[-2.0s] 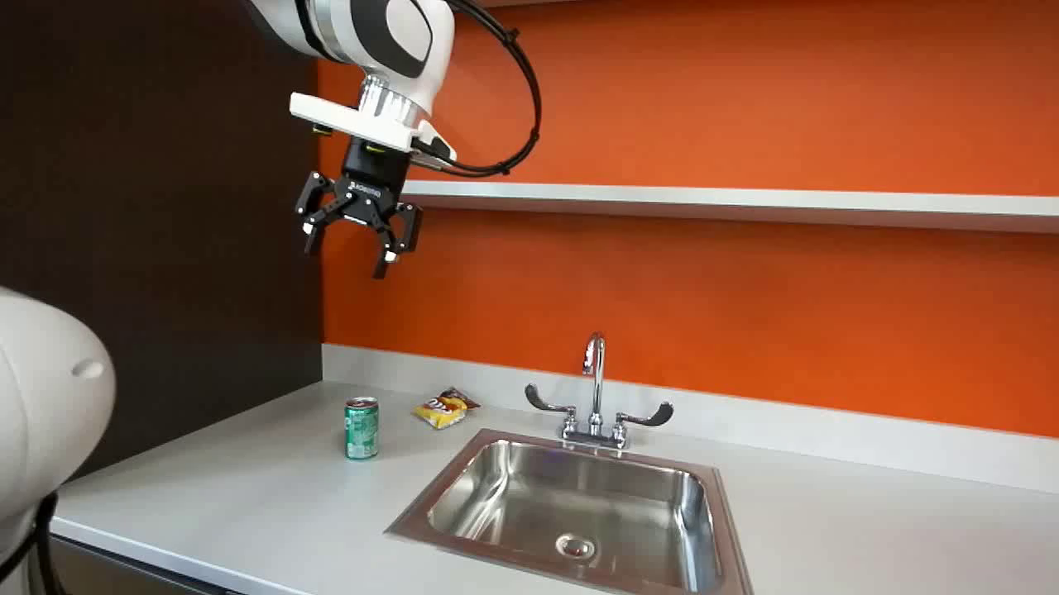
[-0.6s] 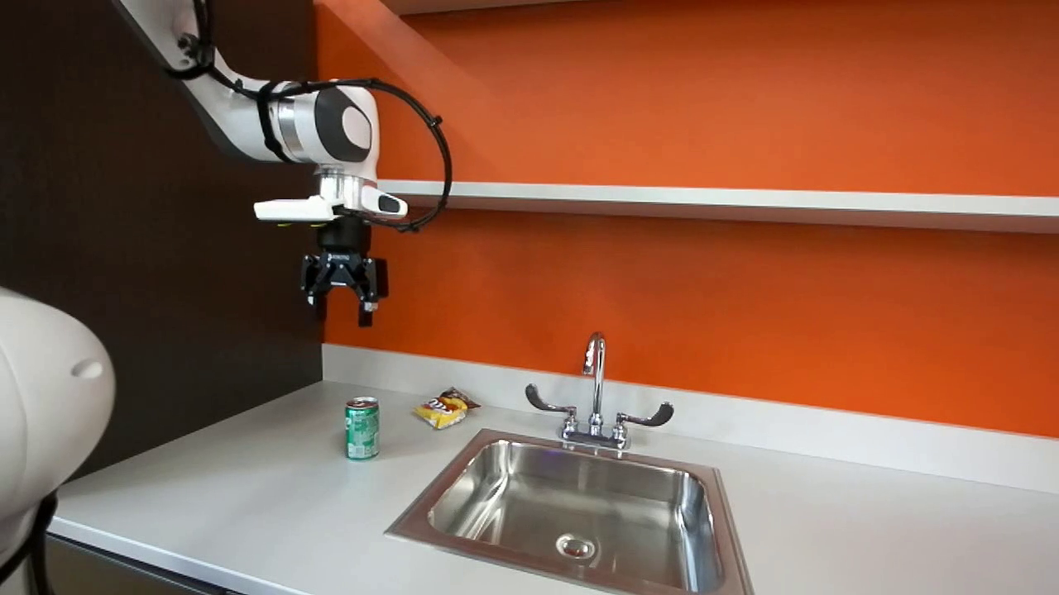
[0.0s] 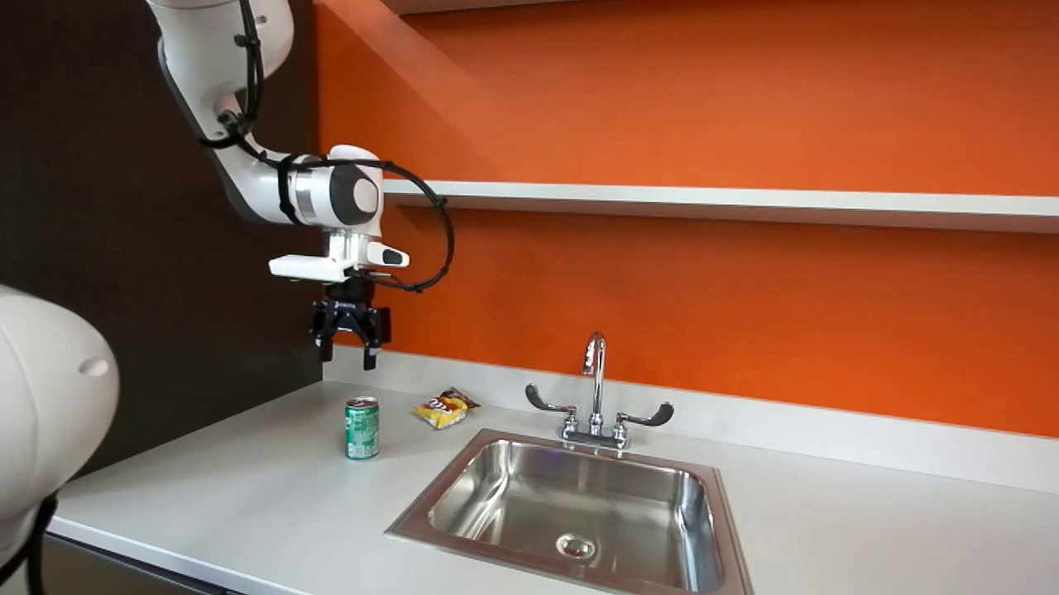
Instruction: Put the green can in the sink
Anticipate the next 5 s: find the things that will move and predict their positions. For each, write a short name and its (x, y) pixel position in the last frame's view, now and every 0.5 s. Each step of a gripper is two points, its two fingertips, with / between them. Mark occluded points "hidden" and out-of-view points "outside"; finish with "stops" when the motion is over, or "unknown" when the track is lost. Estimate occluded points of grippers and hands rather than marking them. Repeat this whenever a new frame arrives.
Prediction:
green can: (361, 428) (361, 428) (361, 428) (361, 428) (361, 428) (361, 428) (361, 428) (363, 427) (374, 407) (393, 397) (431, 412)
gripper: (370, 369)/(327, 362) (363, 384)/(320, 377) (368, 395)/(327, 389) (380, 403)/(339, 396) (382, 412)/(343, 404) (379, 418)/(340, 409) (377, 420)/(341, 411) (375, 422)/(349, 415) (385, 402)/(360, 395) (403, 391)/(381, 381) (440, 411)/(422, 397)

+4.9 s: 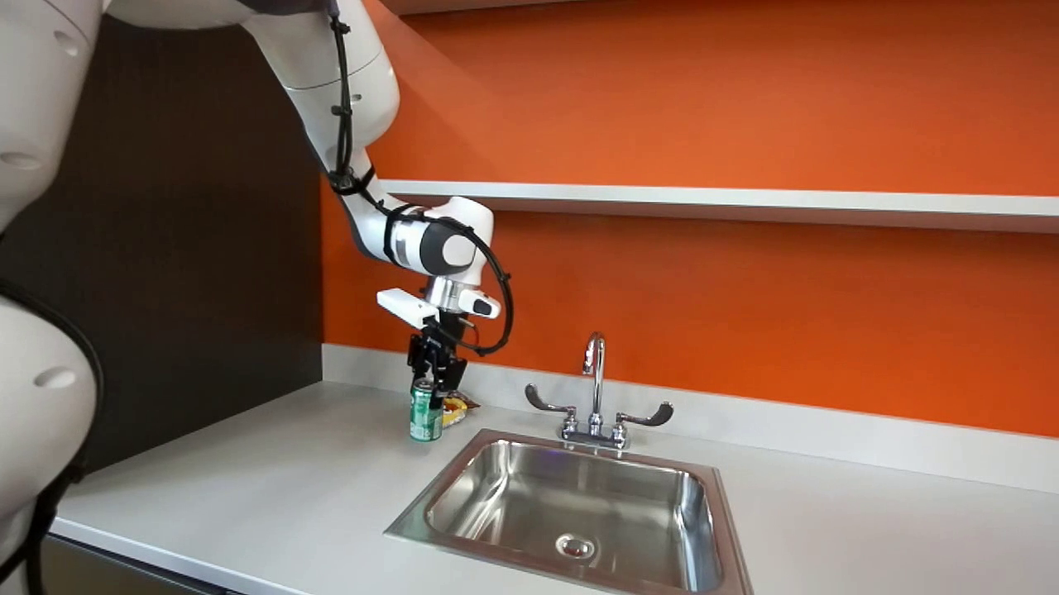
green can: (425, 410) (467, 423) (491, 428) (504, 448) (512, 469) (515, 493) (517, 512) (518, 516) stops
gripper: (435, 408)/(416, 395) (476, 423)/(460, 407) (499, 430)/(485, 411) (507, 448)/(496, 428) (523, 465)/(512, 444) (523, 488)/(513, 465) (522, 519)/(511, 496) (523, 530)/(512, 508) (526, 528)/(513, 503) (527, 501)/(511, 471) (509, 470)/(485, 444)

